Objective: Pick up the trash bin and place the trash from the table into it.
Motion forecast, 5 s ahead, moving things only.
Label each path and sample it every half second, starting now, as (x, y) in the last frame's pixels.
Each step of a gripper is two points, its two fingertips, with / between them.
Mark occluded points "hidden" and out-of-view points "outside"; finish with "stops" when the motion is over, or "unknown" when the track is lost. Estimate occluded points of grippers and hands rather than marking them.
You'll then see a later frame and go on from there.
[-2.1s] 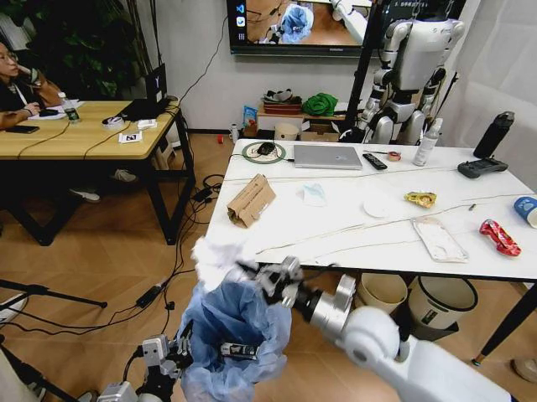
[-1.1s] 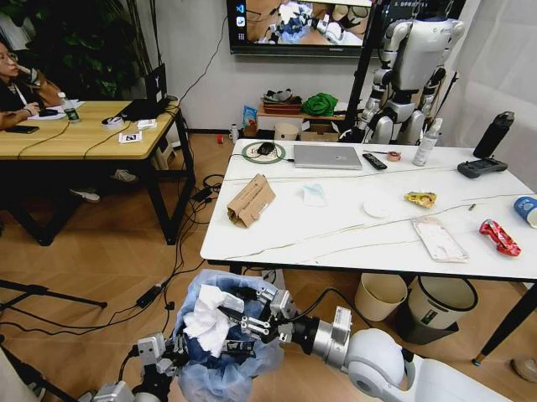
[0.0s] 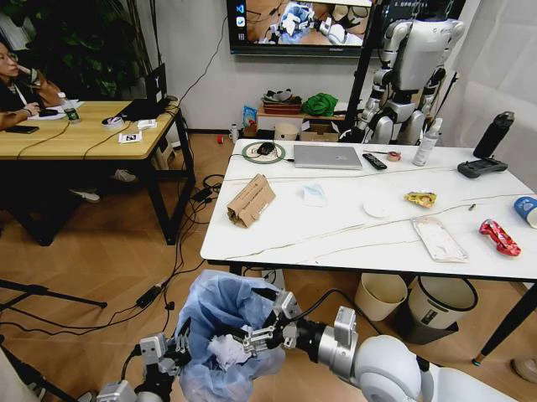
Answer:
trash bin with blue liner: (230, 338) (228, 338) (222, 337) stops
crumpled white tissue: (229, 351) (227, 349) (221, 348) (217, 346) (216, 345) (216, 345) (218, 345) stops
flattened brown cardboard box: (251, 201) (251, 201) (251, 201) (251, 201) (251, 201) (252, 201) (258, 198) (264, 196) (268, 196) stops
robot's left gripper: (188, 321)/(188, 321) (184, 324)/(184, 324) (175, 324)/(175, 324) stops
robot's right gripper: (252, 292)/(227, 324) (275, 230)/(246, 242) (270, 185)/(240, 187) (256, 192)/(227, 198) (251, 185)/(223, 192) (246, 190)/(219, 197) (260, 200)/(235, 207) (286, 195)/(260, 202) (271, 187)/(244, 192) (276, 196)/(251, 201) (270, 205)/(257, 208)

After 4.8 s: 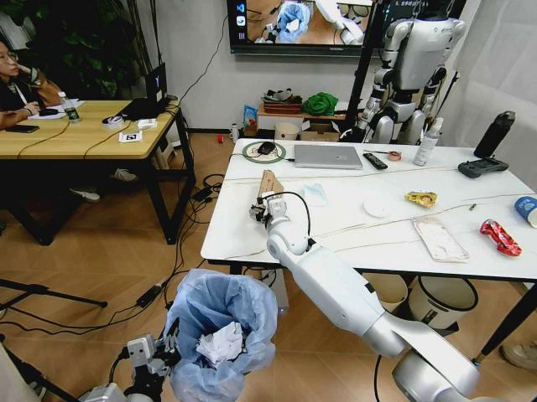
trash bin with blue liner: (221, 335) (220, 334) (219, 333) (221, 334) (213, 333) (209, 330) (207, 329) (206, 329) (206, 329) (206, 330) (212, 335)
crumpled white tissue: (221, 344) (220, 341) (219, 340) (220, 343) (213, 340) (209, 338) (206, 338) (205, 338) (204, 338) hidden hidden
flattened brown cardboard box: (270, 195) (268, 193) (257, 193) (243, 197) (191, 254) (193, 280) (191, 286) (188, 292) (186, 298) (190, 307) (199, 317)
robot's left gripper: (176, 321)/(176, 321) (174, 319)/(174, 319) (173, 318)/(174, 318) (177, 320)/(177, 320) (168, 318)/(168, 318) (163, 315)/(163, 315) (161, 314)/(161, 314) (159, 314)/(159, 314) (159, 313)/(159, 313) (159, 313)/(159, 313) (165, 319)/(166, 319)
robot's right gripper: (274, 202)/(254, 207) (268, 206)/(261, 208) (265, 206)/(265, 206) (259, 212)/(259, 212) (216, 273)/(216, 273) (219, 303)/(219, 303) (218, 307)/(218, 308) (215, 311)/(215, 311) (219, 309)/(210, 318) (231, 300)/(207, 325) (244, 273)/(214, 298)

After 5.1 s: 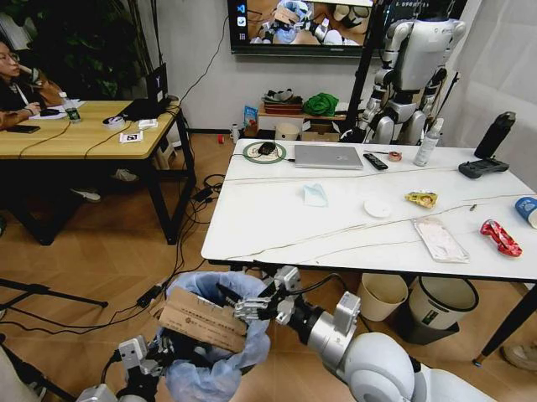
light blue face mask: (315, 195) (315, 195) (315, 195) (315, 195) (315, 195) (315, 195) (315, 195) (315, 197) (262, 243) (209, 290) (207, 307)
robot's right gripper: (252, 264)/(222, 286) (270, 264)/(240, 283) (298, 230)/(268, 238) (342, 196)/(315, 197) (329, 187)/(305, 187) (332, 193)/(310, 194) (329, 194)/(318, 195) (325, 196)/(325, 196) (288, 205)/(288, 205) (227, 269)/(227, 269) (221, 295)/(221, 295)

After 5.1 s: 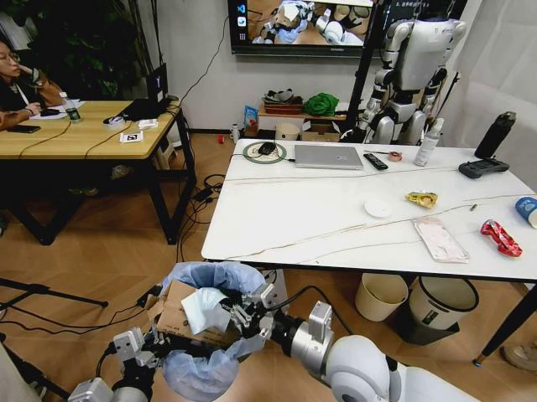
trash bin with blue liner: (211, 330) (211, 329) (213, 328) (215, 330) (222, 332) (225, 333) (228, 333) (230, 333) (224, 331) stops
flattened brown cardboard box: (196, 314) (196, 312) (198, 312) (200, 314) (206, 317) (210, 317) (213, 318) (214, 318) (208, 315) stops
light blue face mask: (206, 310) (219, 309) (227, 310) (230, 312) (235, 315) (238, 315) (242, 316) (243, 316) (237, 314) stops
robot's left gripper: (166, 313)/(166, 313) (165, 312)/(165, 312) (168, 312)/(168, 312) (170, 314)/(170, 313) (175, 315)/(175, 315) (178, 313)/(178, 313) (185, 312)/(185, 312) (185, 314)/(185, 314) (177, 312)/(177, 312) stops
robot's right gripper: (221, 294)/(218, 297) (243, 289)/(223, 307) (256, 295)/(225, 320) (264, 292)/(232, 317) (295, 232)/(261, 247) (364, 178)/(331, 180) (401, 173)/(369, 172) (387, 180)/(359, 181) (376, 196)/(351, 197) (381, 201)/(356, 202) (386, 204)/(361, 205)

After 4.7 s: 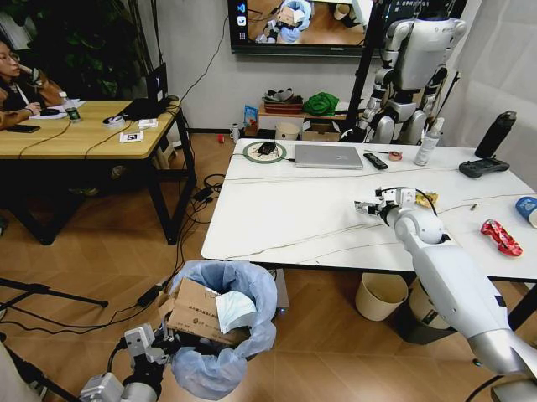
white round cup lid: (378, 208) (377, 208) (377, 208) (376, 208) (376, 206) (377, 203) (369, 188) (289, 204) (225, 250) (213, 290) (223, 302)
robot's right gripper: (383, 202)/(358, 203) (386, 205)/(360, 206) (379, 208)/(354, 210) (375, 210)/(361, 211) (370, 210)/(369, 210) (371, 208)/(371, 208) (362, 194)/(362, 194) (297, 195)/(297, 195) (213, 265)/(213, 265) (210, 301)/(210, 301) (225, 277)/(209, 294)

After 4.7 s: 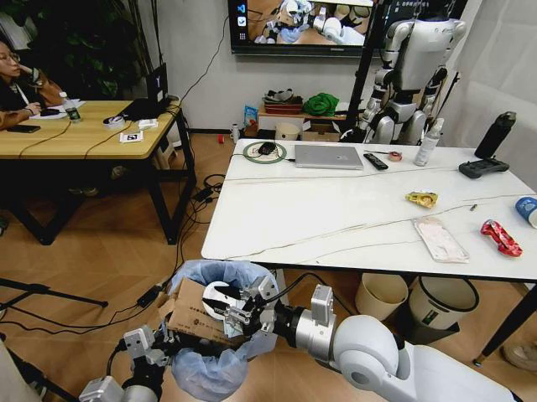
trash bin with blue liner: (222, 330) (227, 332) (231, 333) (234, 336) (232, 339) (232, 345) (232, 347) (233, 348) (235, 348) (237, 348) (239, 348)
flattened brown cardboard box: (206, 313) (209, 315) (213, 317) (216, 321) (216, 327) (216, 332) (216, 334) (216, 336) (218, 337) stops
light blue face mask: (240, 316) (244, 319) (248, 323) (250, 327) (248, 333) (248, 338) (249, 341) (250, 343) (251, 344) stops
white round cup lid: (220, 300) (225, 303) (231, 306) (234, 310) (233, 315) (234, 321) (234, 323) (234, 325) (236, 326) stops
robot's left gripper: (174, 310)/(174, 310) (181, 312)/(181, 312) (190, 313)/(190, 313) (188, 316)/(188, 316) (190, 321)/(190, 321) (191, 326)/(191, 326) (190, 329)/(190, 329) (190, 330)/(190, 330) (191, 331)/(192, 331) stops
robot's right gripper: (216, 294)/(210, 301) (260, 240)/(237, 255) (354, 228)/(324, 236) (415, 255)/(379, 252) (450, 279)/(409, 275) (436, 298)/(399, 294) (435, 297)/(399, 291) (431, 298)/(396, 292) stops

